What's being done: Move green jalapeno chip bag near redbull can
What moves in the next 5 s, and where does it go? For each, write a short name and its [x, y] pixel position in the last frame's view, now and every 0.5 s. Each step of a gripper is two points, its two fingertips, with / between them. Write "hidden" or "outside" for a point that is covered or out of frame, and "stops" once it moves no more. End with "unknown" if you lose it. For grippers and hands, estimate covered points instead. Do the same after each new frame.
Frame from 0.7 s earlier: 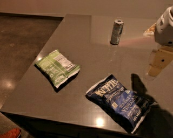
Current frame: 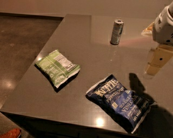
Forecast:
green jalapeno chip bag: [57, 68] [57, 68] [57, 68] [57, 68] [57, 68] [57, 68] [57, 68] [56, 65] [66, 61] [78, 58] [87, 55]
robot gripper with tan fingers: [147, 77]/[142, 33] [130, 73]/[126, 33] [111, 73]/[108, 36] [94, 74]/[91, 41] [82, 76]/[79, 46] [73, 79]/[72, 51] [69, 80]/[68, 54] [71, 68]/[71, 64] [81, 62]/[81, 59] [93, 59]/[93, 56] [103, 56]/[102, 53]

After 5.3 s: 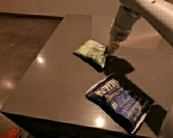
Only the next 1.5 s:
green jalapeno chip bag: [92, 53] [98, 50] [103, 49] [106, 48]
robot gripper with tan fingers: [109, 53]/[108, 51] [114, 51]/[113, 48] [118, 50]/[118, 47] [121, 50]/[121, 47]

